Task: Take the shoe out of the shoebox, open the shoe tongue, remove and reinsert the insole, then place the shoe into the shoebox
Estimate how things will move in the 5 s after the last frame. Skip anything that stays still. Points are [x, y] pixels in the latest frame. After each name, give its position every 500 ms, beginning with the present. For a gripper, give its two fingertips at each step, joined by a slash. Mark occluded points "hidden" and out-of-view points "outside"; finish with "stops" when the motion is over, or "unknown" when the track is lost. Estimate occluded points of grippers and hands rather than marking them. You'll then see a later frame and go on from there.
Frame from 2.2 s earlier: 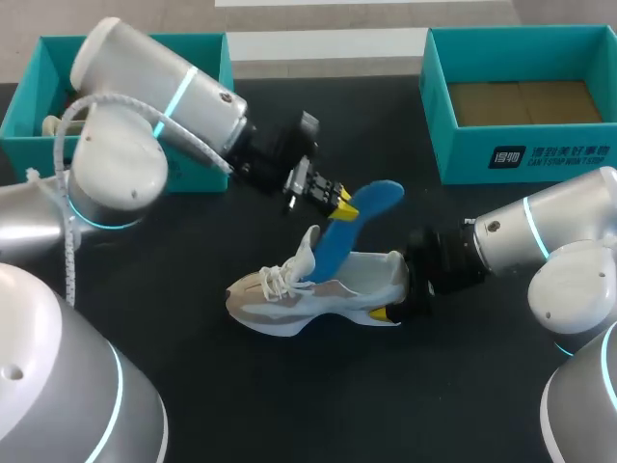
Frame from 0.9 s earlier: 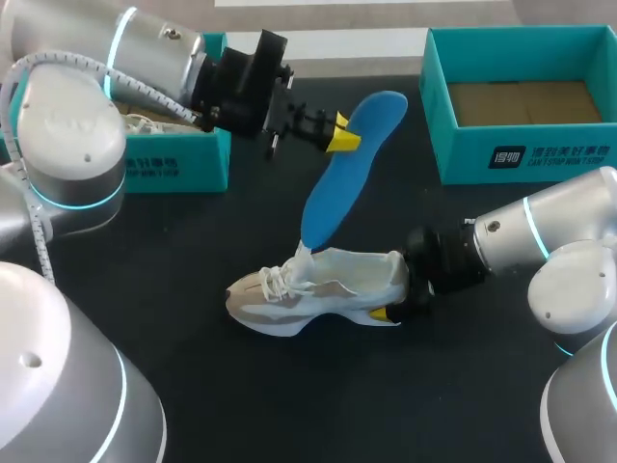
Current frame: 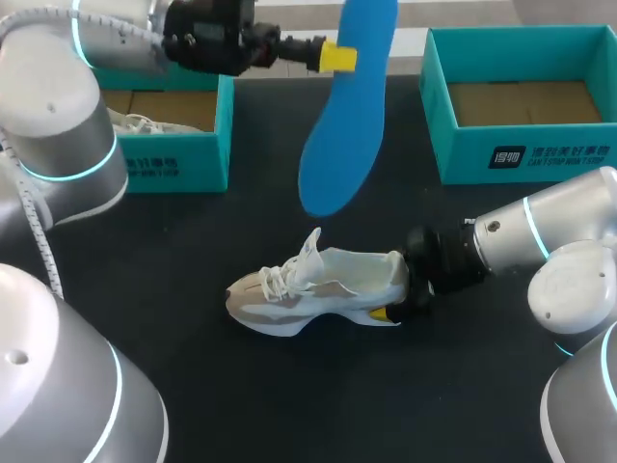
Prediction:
blue and black insole: [351, 106] [368, 115] [385, 124] [384, 136] [379, 150] [373, 163] stops
robot's left gripper: [355, 64]/[355, 64] [372, 34]/[371, 34] [386, 60]/[386, 59] [383, 88]/[383, 87] [371, 104]/[370, 103] stops
robot's right gripper: [370, 318]/[368, 280] [370, 318]/[368, 280] [370, 318]/[368, 280] [370, 318]/[368, 280] [370, 318]/[368, 280] [370, 318]/[368, 280] [373, 320]/[370, 277] [384, 315]/[383, 272] [390, 302]/[389, 259] [386, 300]/[386, 254] [381, 302]/[380, 256]

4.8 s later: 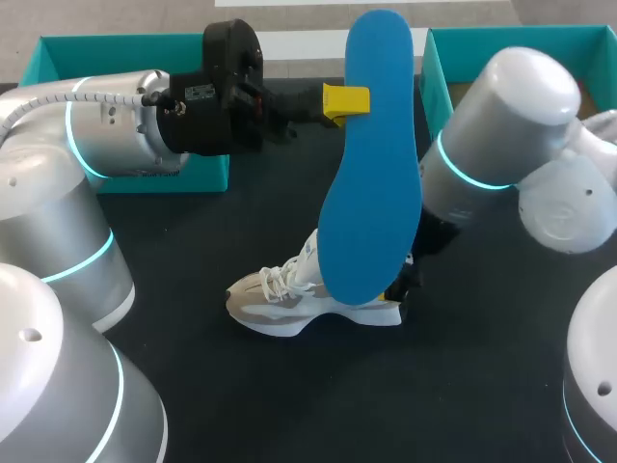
white and beige sneaker: [318, 290] [318, 290] [318, 290] [318, 290] [318, 290] [325, 289] [329, 277] [332, 265] [331, 263] [327, 267] [323, 271]
robot's right gripper: [383, 302]/[382, 256] [380, 303]/[378, 257] [376, 284]/[375, 238] [360, 284]/[358, 252] [350, 287]/[349, 274] [357, 284]/[357, 282] [356, 278]/[358, 276] [363, 281]/[364, 279] [363, 281]/[365, 281] [353, 290]/[355, 290] [345, 299]/[347, 300]

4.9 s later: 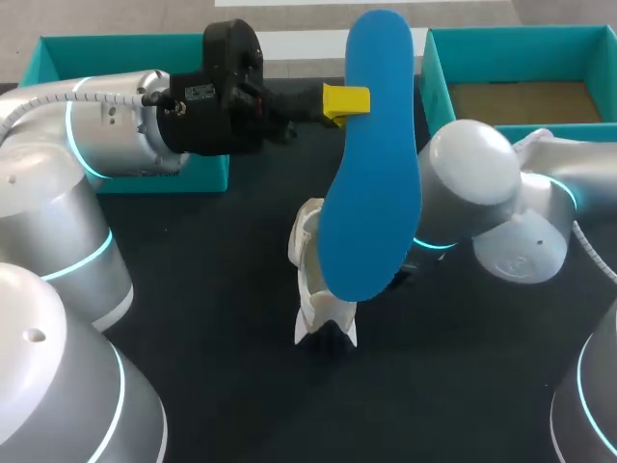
blue and black insole: [372, 166] [372, 166] [372, 166] [372, 166] [372, 166] [372, 166] [372, 166] [372, 166] [362, 168] [335, 175] [323, 173]
robot's left gripper: [370, 105]/[369, 103] [370, 105]/[369, 103] [370, 104]/[369, 103] [370, 104]/[369, 103] [370, 104]/[369, 103] [370, 104]/[369, 103] [370, 104]/[369, 103] [370, 104]/[369, 103] [370, 105]/[369, 104] [335, 148]/[335, 149] [315, 156]/[314, 158]
robot's right gripper: [346, 298]/[348, 299] [327, 295]/[348, 301] [323, 266]/[365, 281] [335, 264]/[373, 281] [336, 235]/[367, 258] [368, 188]/[382, 218] [399, 162]/[402, 200] stops

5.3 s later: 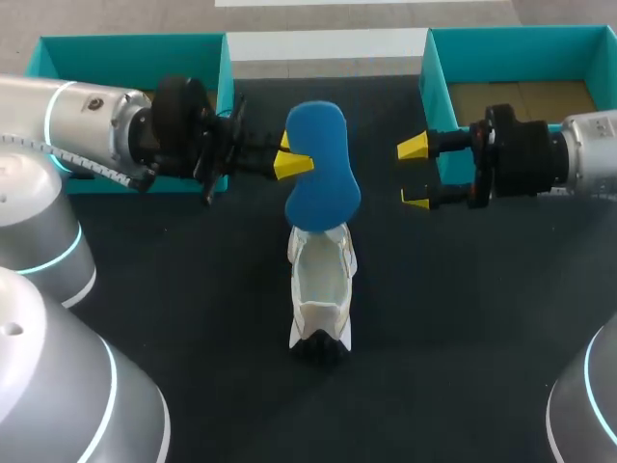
blue and black insole: [322, 169] [325, 163] [325, 181] [325, 187] [327, 188] [338, 201] [349, 211] [367, 215] [368, 216] [368, 218] [367, 223]
robot's left gripper: [313, 161]/[312, 164] [313, 162]/[312, 165] [308, 189]/[308, 192] [312, 192]/[312, 195] [313, 203]/[312, 205] [323, 216]/[322, 218] [342, 235]/[341, 236] [364, 239]/[364, 240] [364, 243]/[363, 244] [362, 241]/[358, 247] [335, 217]/[315, 246]
robot's right gripper: [397, 160]/[401, 198] [398, 160]/[401, 198] [398, 160]/[401, 198] [398, 160]/[401, 198] [398, 160]/[401, 198] [392, 161]/[392, 201] [374, 174]/[373, 193] [368, 178]/[368, 191] [373, 186]/[373, 189] [372, 187]/[371, 189] [372, 195]/[372, 197]

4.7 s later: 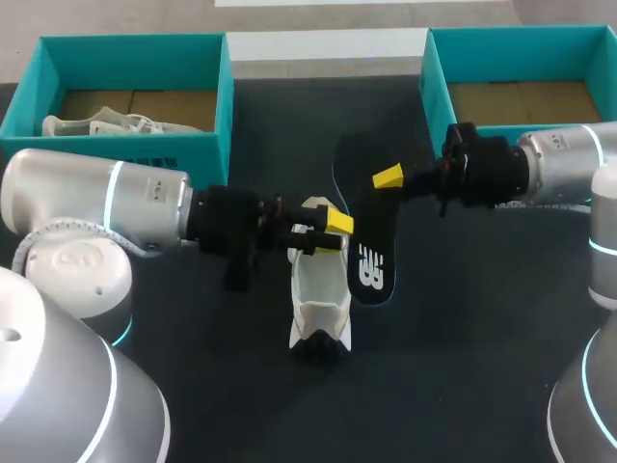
blue and black insole: [368, 218] [366, 226] [363, 232] [361, 231] [360, 230] [358, 229] [358, 226] [358, 224] [361, 224] stops
robot's left gripper: [350, 231]/[341, 246] [329, 201]/[302, 233] [341, 187]/[297, 218] [352, 177]/[301, 211] [365, 182]/[306, 209] [375, 189]/[311, 204] [381, 190]/[317, 202] [382, 188]/[318, 201] [378, 174]/[317, 198] [347, 182]/[292, 210] [317, 191]/[276, 220]
robot's right gripper: [373, 189]/[373, 191] [370, 199]/[370, 201] [369, 206]/[369, 207] [364, 205]/[364, 207] [362, 206]/[362, 208] [360, 205]/[360, 206] [360, 202]/[360, 204] [360, 201]/[360, 203] [363, 200]/[363, 202] stops

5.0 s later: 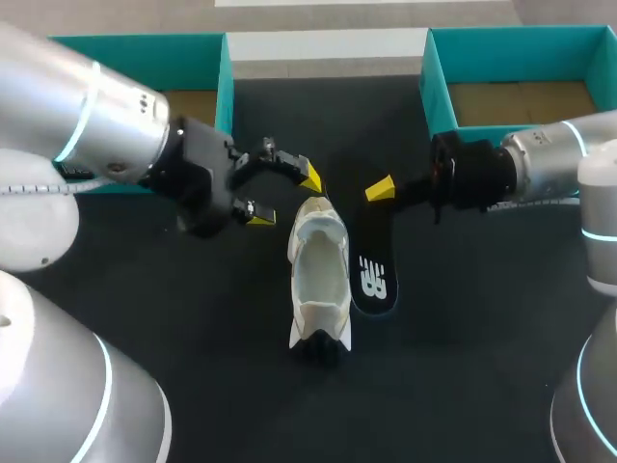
blue and black insole: [363, 227] [363, 229] [363, 231] [351, 235] [344, 239] [343, 238] [333, 238] [323, 237] [312, 236] [290, 236] [287, 236]
robot's left gripper: [317, 191]/[276, 220] [305, 190]/[281, 224] [294, 188]/[284, 224] [308, 189]/[302, 225] [322, 197]/[320, 212] [334, 203]/[333, 211] [338, 210]/[337, 213] [338, 215]/[338, 219] [314, 219]/[314, 223] [294, 219]/[294, 224] [294, 219]/[294, 224]
robot's right gripper: [366, 202]/[366, 204] [366, 206]/[366, 208] [367, 204]/[367, 206] [355, 208]/[354, 210] [348, 212]/[348, 214] [346, 210]/[346, 212] [345, 210]/[345, 212] [349, 209]/[349, 223] [377, 200]/[380, 225] [373, 207]/[382, 211] [369, 217]/[380, 210]

